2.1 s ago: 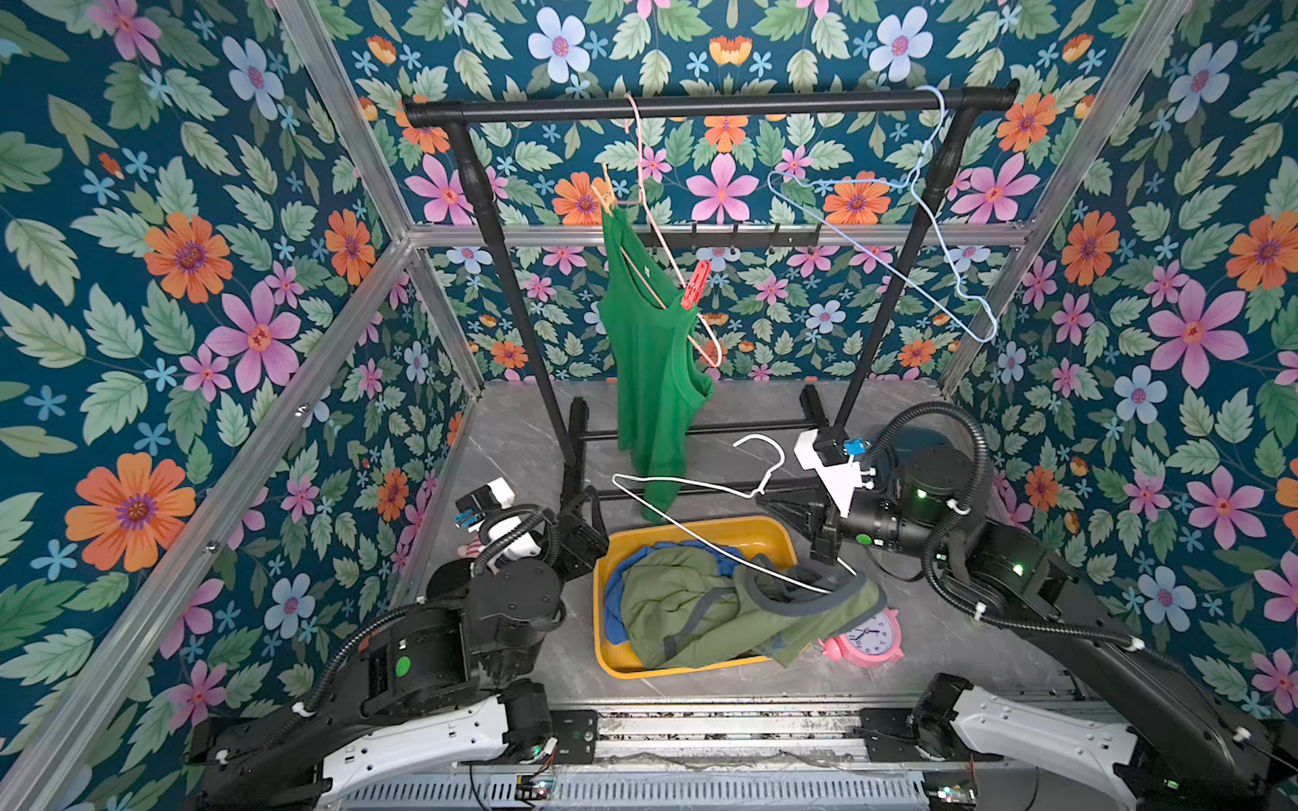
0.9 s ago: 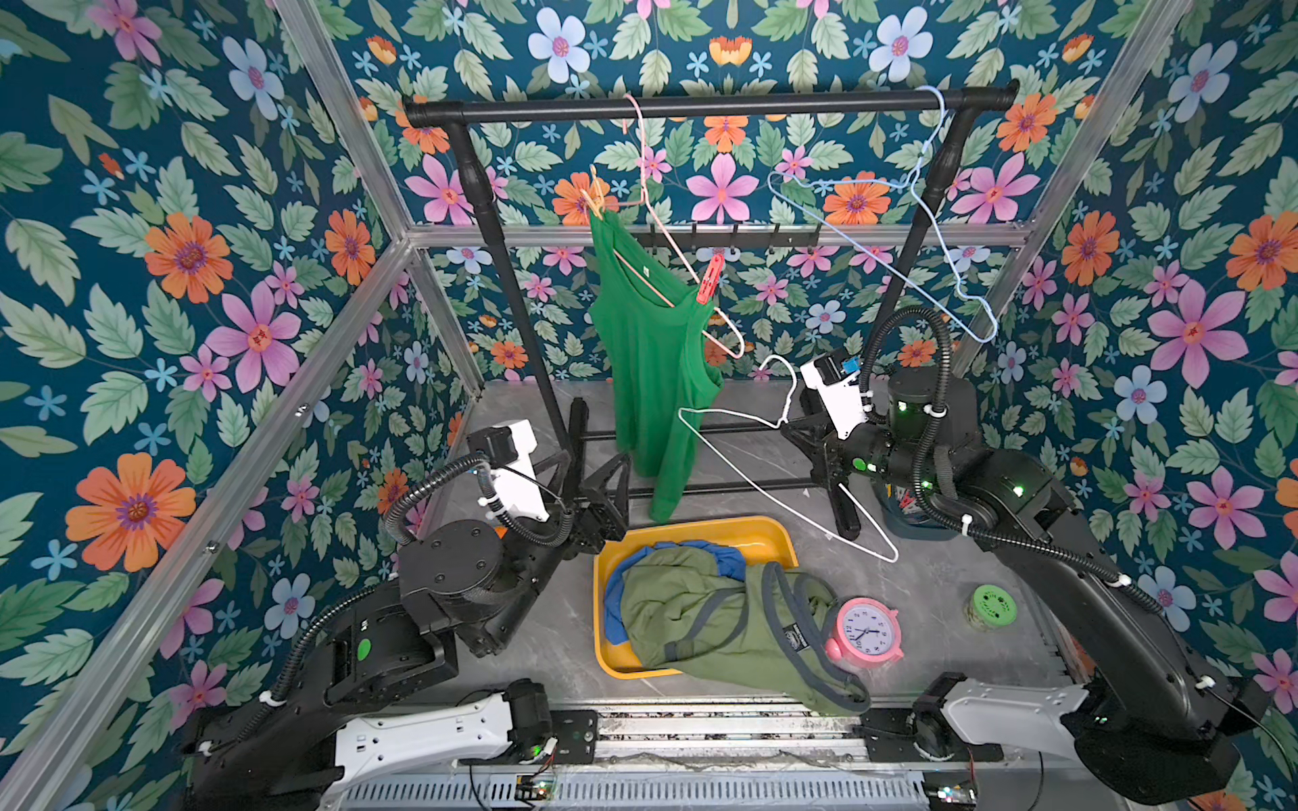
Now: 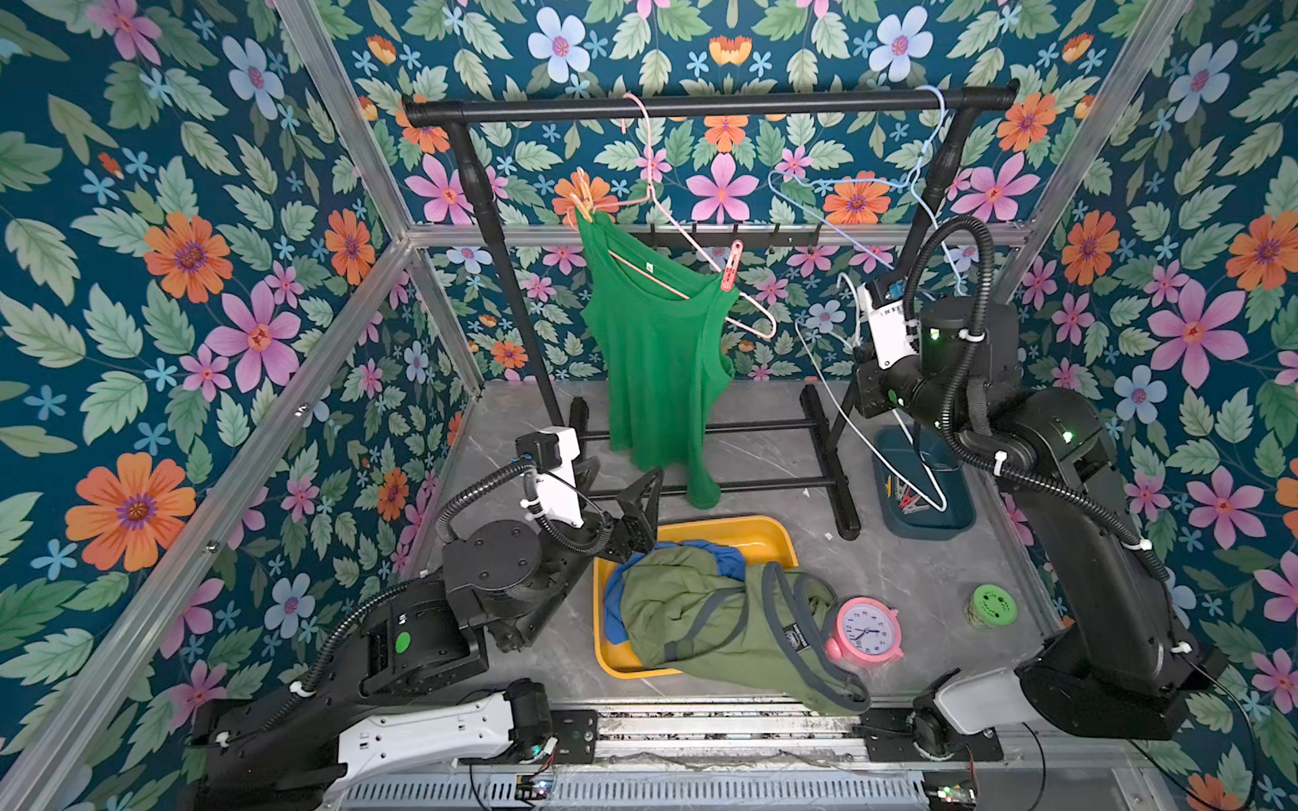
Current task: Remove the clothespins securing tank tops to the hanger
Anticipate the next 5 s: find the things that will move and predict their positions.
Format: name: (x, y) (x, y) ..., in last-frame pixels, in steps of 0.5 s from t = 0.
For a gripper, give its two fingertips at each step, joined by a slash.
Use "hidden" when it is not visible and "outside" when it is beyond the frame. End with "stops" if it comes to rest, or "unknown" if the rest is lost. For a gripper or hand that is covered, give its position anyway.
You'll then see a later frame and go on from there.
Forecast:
white wire hanger: (868, 393) (842, 300) (836, 243) (844, 219) (838, 211) (840, 209) (846, 213) (852, 219) stops
robot's left gripper: (604, 461)/(662, 469) (654, 469)/(714, 484) (669, 475)/(727, 490) (670, 475)/(729, 490) (672, 475)/(732, 489) (672, 468)/(733, 482) (671, 465)/(733, 477) (667, 467)/(728, 481) (644, 462)/(705, 474) stops
robot's right gripper: (854, 355)/(854, 355) (842, 256)/(842, 256) (843, 206)/(843, 206) (850, 173)/(850, 172) (846, 167)/(846, 167) (858, 161)/(859, 161) (854, 167)/(857, 167) (834, 196)/(867, 187) (873, 271)/(914, 259) (823, 439)/(848, 435) (777, 564)/(800, 561)

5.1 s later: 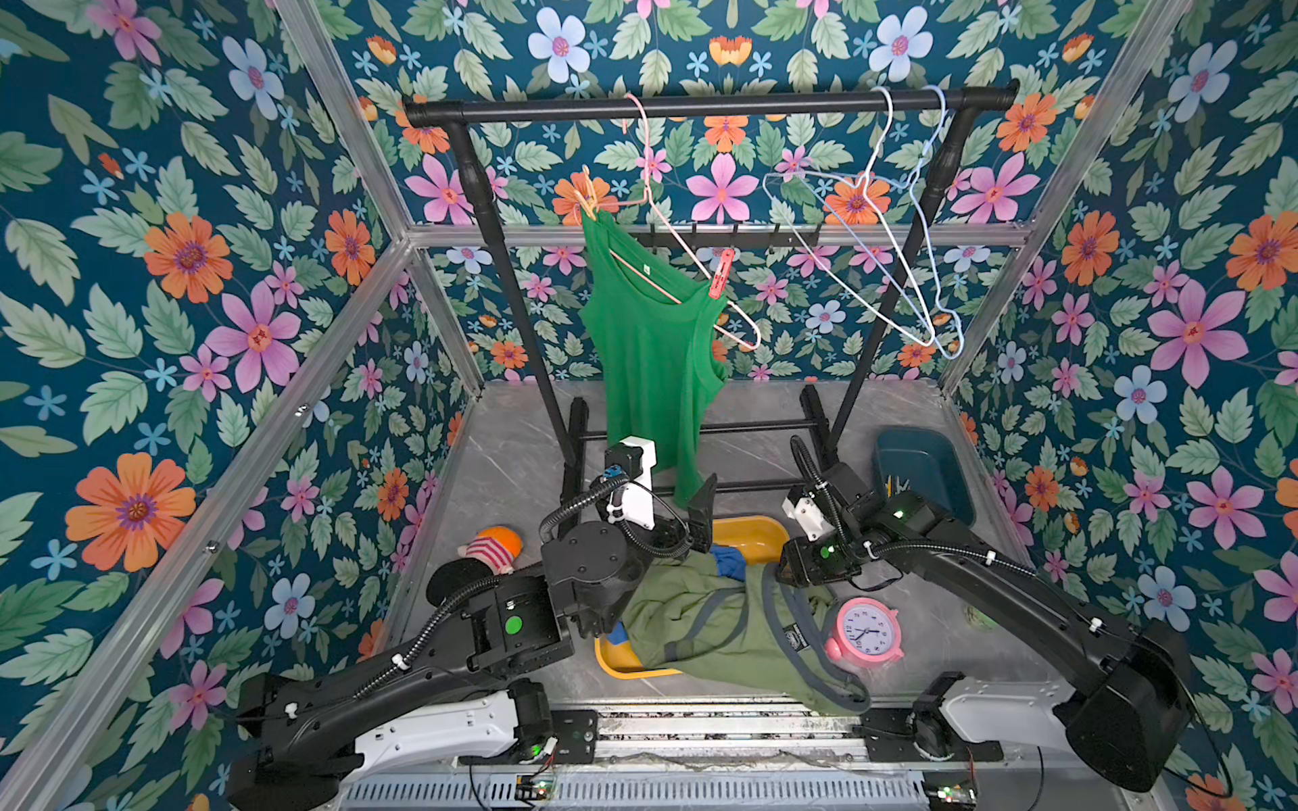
olive green tank top: (738, 626) (738, 626) (738, 626) (732, 618) (718, 608) (710, 604) stops
robot's left gripper: (650, 460)/(713, 475) (655, 462)/(719, 479) (658, 464)/(722, 482) (655, 465)/(718, 483) (639, 465)/(702, 481) (600, 463)/(662, 470) (526, 476)/(585, 460) (543, 475)/(604, 461) (574, 479)/(636, 475) (595, 478)/(658, 480) (590, 482)/(652, 484)
robot's right gripper: (776, 577)/(799, 574) (792, 593)/(819, 589) (784, 606)/(810, 603) (773, 594)/(774, 594) (733, 530)/(733, 530) (694, 565)/(696, 564) (708, 538)/(723, 528) (736, 451)/(755, 435) (714, 310)/(742, 293) (722, 298)/(751, 282) (707, 289)/(736, 273)

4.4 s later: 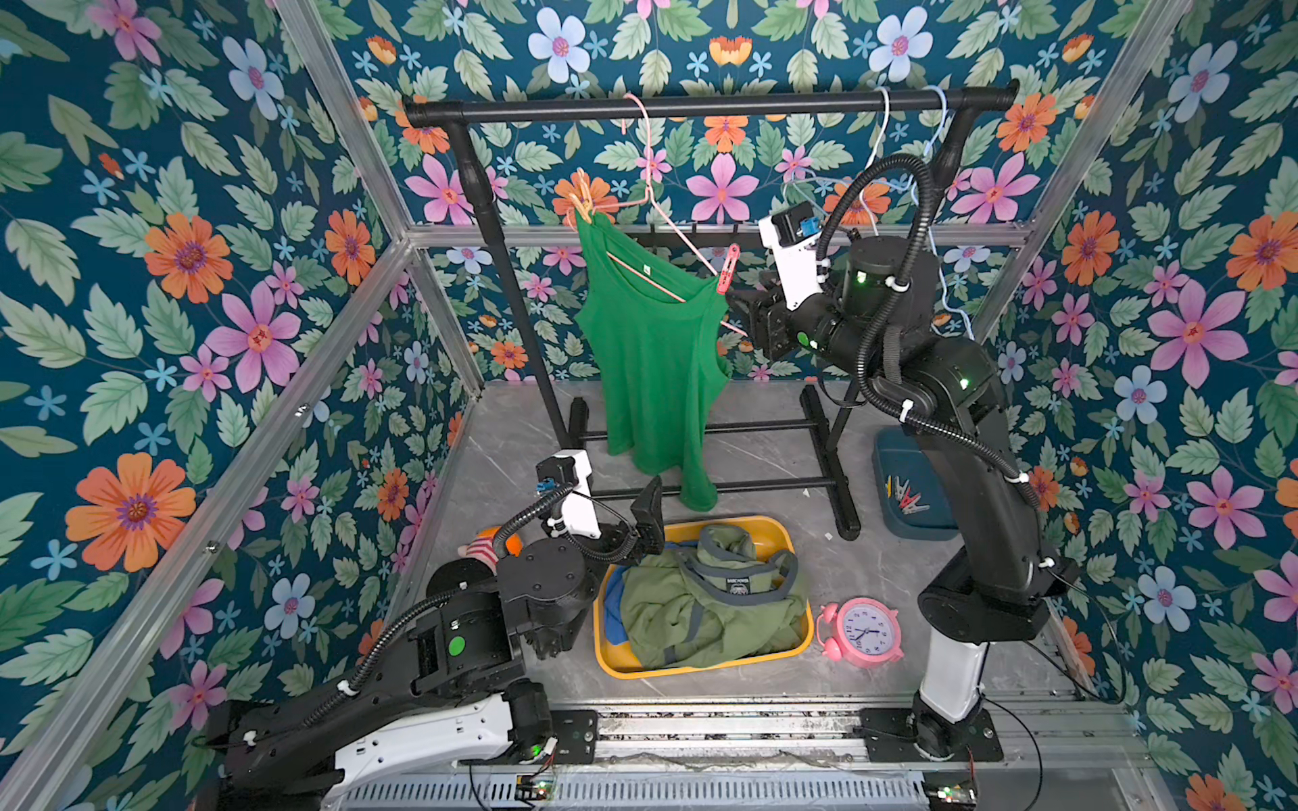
bright green tank top: (651, 355) (648, 354) (644, 353) (642, 350) (641, 346) (641, 334) (645, 303) (668, 329) (678, 367) (690, 408) (698, 468)
pale pink plastic hanger: (665, 231) (663, 231) (660, 231) (657, 230) (654, 227) (653, 211) (668, 172) (685, 192) (697, 230) (714, 280) (722, 357)
red clothespin: (728, 270) (726, 271) (723, 271) (719, 271) (716, 268) (719, 255) (747, 232) (775, 251) (814, 289) (859, 339) (870, 401)
pale yellow clothespin: (580, 207) (578, 204) (575, 202) (576, 198) (576, 194) (570, 178) (576, 129) (588, 151) (574, 192) (572, 243) (579, 329)
robot's left gripper: (595, 477)/(657, 478) (589, 483)/(650, 484) (591, 483)/(653, 484) (591, 483)/(652, 484) (590, 481)/(652, 481) (586, 473)/(649, 475) (558, 446)/(624, 449) (532, 399)/(606, 406) (503, 383)/(579, 391) (453, 339)/(531, 347) (466, 315)/(544, 333)
robot's right gripper: (730, 295)/(759, 279) (709, 295)/(736, 280) (705, 296)/(727, 282) (701, 302)/(713, 293) (708, 300)/(710, 299) (709, 288)/(711, 286) (736, 262)/(738, 260) (761, 287)/(763, 286) (791, 322)/(792, 320) (844, 388)/(845, 386) (847, 445)/(847, 442)

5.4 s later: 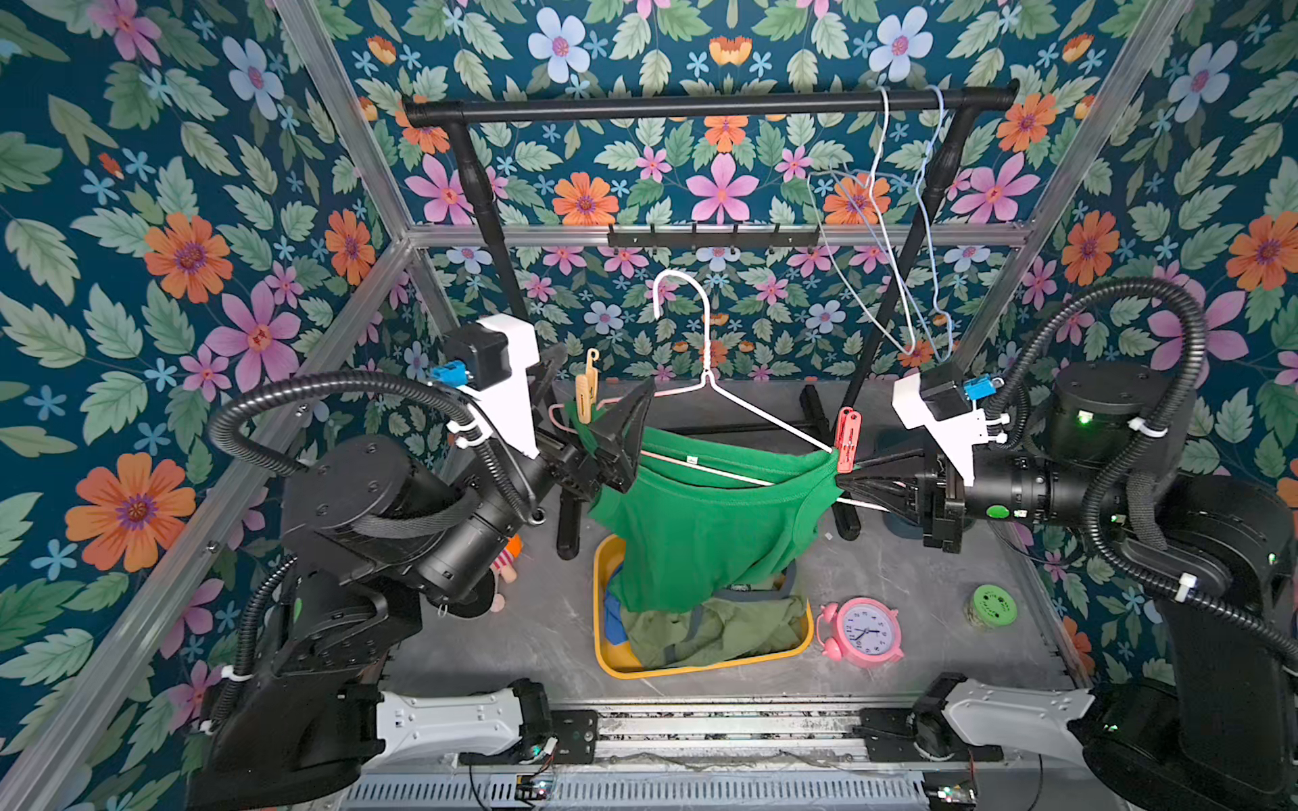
bright green tank top: (708, 509) (706, 517) (708, 525) (701, 530) (697, 535) (700, 537) (710, 537) (715, 529) (706, 519) (700, 526) (701, 545)
pale pink plastic hanger: (720, 416) (710, 422) (702, 432) (690, 437) (682, 442) (689, 448) (711, 456) (716, 457) (703, 459) (695, 469) (701, 491)
red clothespin: (846, 440) (840, 444) (834, 452) (821, 451) (811, 450) (807, 443) (807, 425) (803, 403) (786, 382) (776, 378) (782, 411)
pale yellow clothespin: (584, 397) hidden hidden hidden hidden hidden hidden (610, 539) (591, 544) (595, 551) (591, 567)
robot's left gripper: (564, 344)/(646, 377) (623, 380)/(697, 421) (630, 388)/(687, 418) (652, 393)/(683, 411) (671, 409)/(680, 416) (664, 408)/(673, 414) (683, 421)/(688, 425) (673, 429)/(676, 432) (658, 424)/(661, 426) (684, 437)/(686, 439) (693, 461)/(695, 463)
robot's right gripper: (838, 477)/(838, 475) (830, 481)/(830, 479) (826, 491)/(826, 489) (819, 494)/(819, 492) (806, 491)/(806, 489) (802, 492)/(801, 472) (823, 470)/(828, 432) (814, 407)/(835, 370) (829, 420)/(854, 383) (863, 393)/(888, 348) (825, 391)/(836, 360)

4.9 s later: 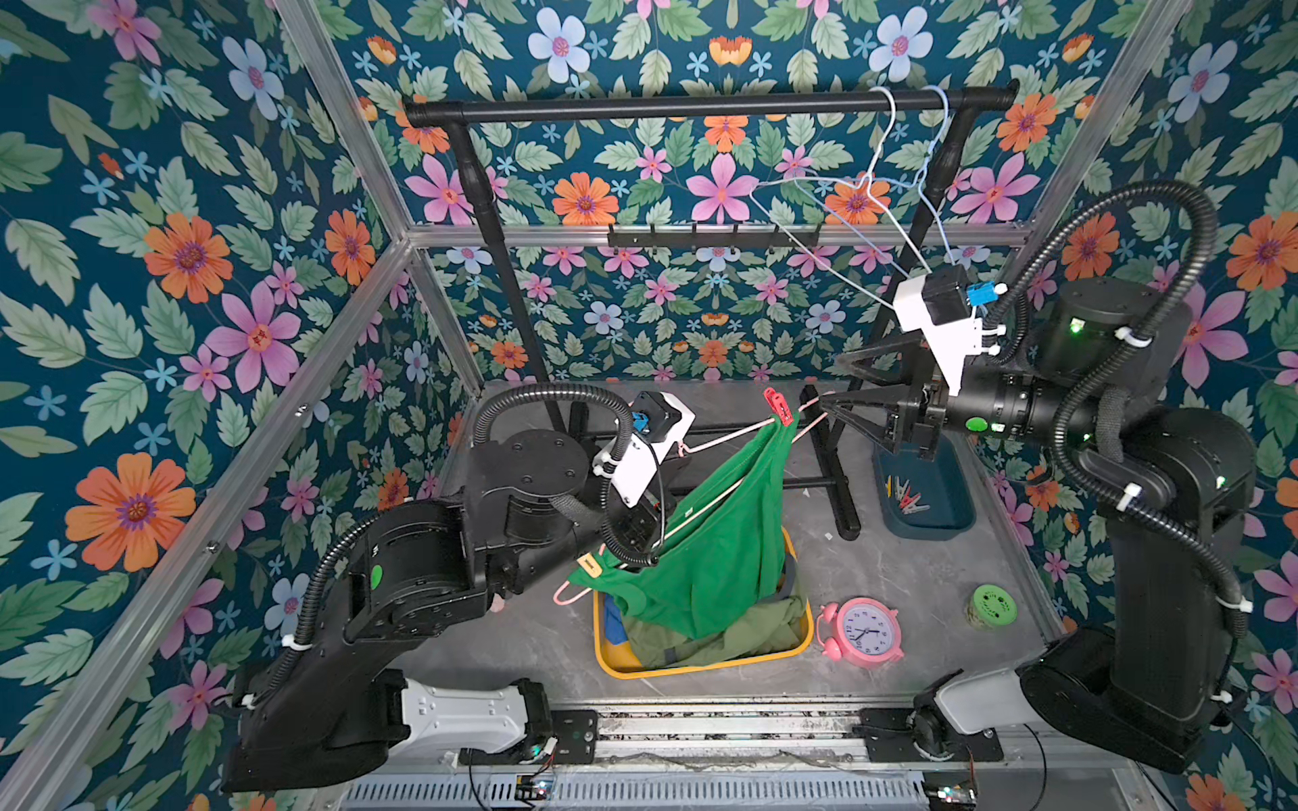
bright green tank top: (700, 543) (705, 551) (711, 556) stops
pale pink plastic hanger: (700, 489) (705, 499) (710, 508) stops
red clothespin: (779, 408) (793, 426) (806, 441) (813, 450) (811, 455) (813, 462) (816, 469) (819, 470) (819, 465) (825, 445) (860, 429)
robot's left gripper: (688, 455)/(690, 457) (698, 474)/(699, 476) (712, 481)/(714, 482) stops
robot's right gripper: (819, 399)/(833, 363) (817, 413)/(815, 387) (811, 430)/(805, 405) (802, 433)/(798, 411) (799, 446)/(793, 429) (794, 450)/(790, 439) (795, 450)/(793, 443) (797, 446)/(796, 444) (799, 441)/(798, 439) (804, 417)/(804, 415) (844, 395)/(846, 394)

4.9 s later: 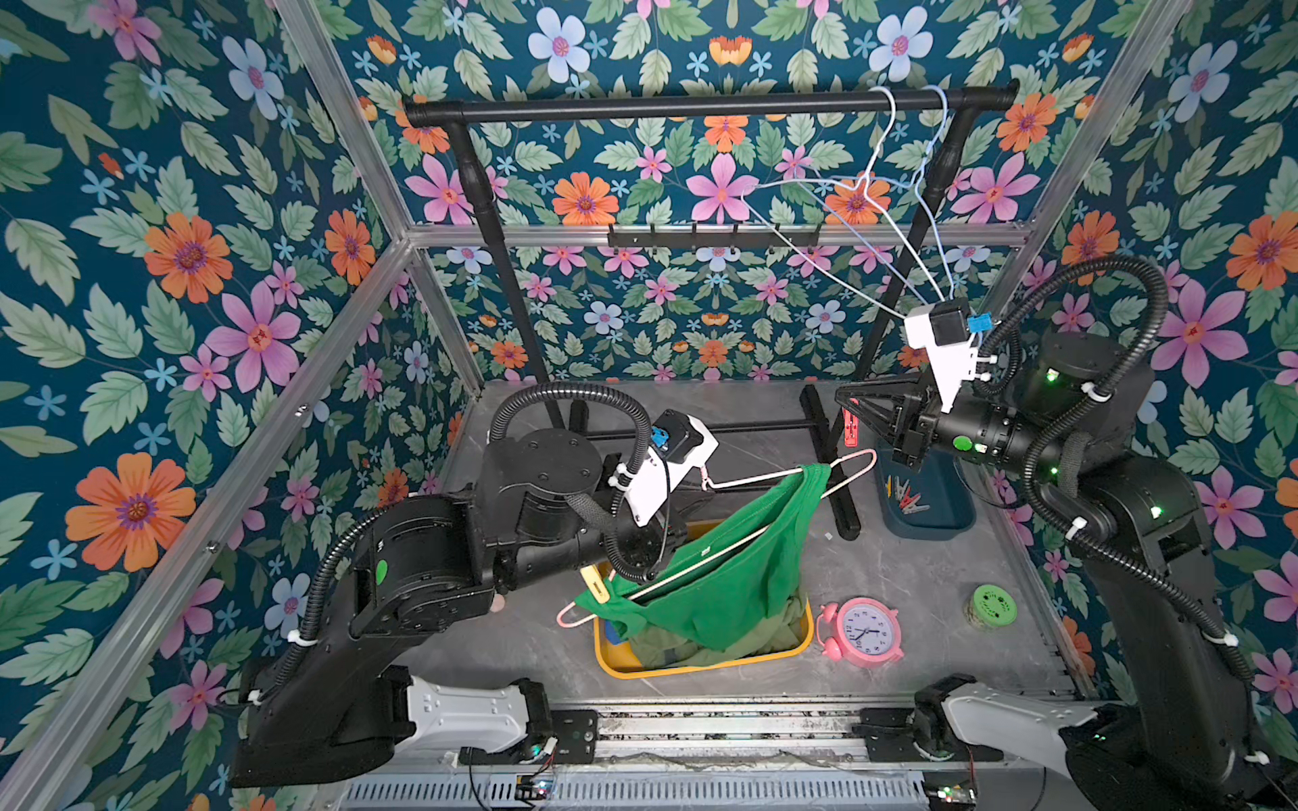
bright green tank top: (714, 562) (714, 556) (722, 559) (730, 562) (738, 566) (738, 566) (738, 566) (738, 566) (738, 567) (738, 575) (734, 588)
pale pink plastic hanger: (714, 515) (714, 509) (727, 512) (740, 516) (752, 519) (750, 519) (749, 520) (750, 521) (750, 520) (750, 528) (747, 541)
red clothespin: (850, 424) (898, 450) (903, 462) (908, 473) (913, 485) (913, 492) stops
pale yellow clothespin: (594, 582) (596, 580) (605, 580) (614, 580) (623, 580) stops
robot's left gripper: (714, 493)/(715, 495) (710, 486)/(712, 488) (717, 490)/(718, 492) (734, 496)/(735, 498) (743, 496)/(744, 499) (740, 498)/(741, 500) (737, 499)/(738, 501) (739, 500)/(740, 502) (763, 499)/(764, 501) (739, 506)/(740, 508) (759, 509)/(760, 511)
robot's right gripper: (835, 393)/(837, 391) (889, 417)/(891, 416) (926, 451)/(928, 451) (940, 449)/(942, 450) (929, 453)/(931, 454) (915, 466)/(918, 467) (909, 461)/(919, 466) (910, 460)/(928, 469) (924, 465)/(935, 471) (914, 477)/(918, 472) (800, 500)/(798, 493)

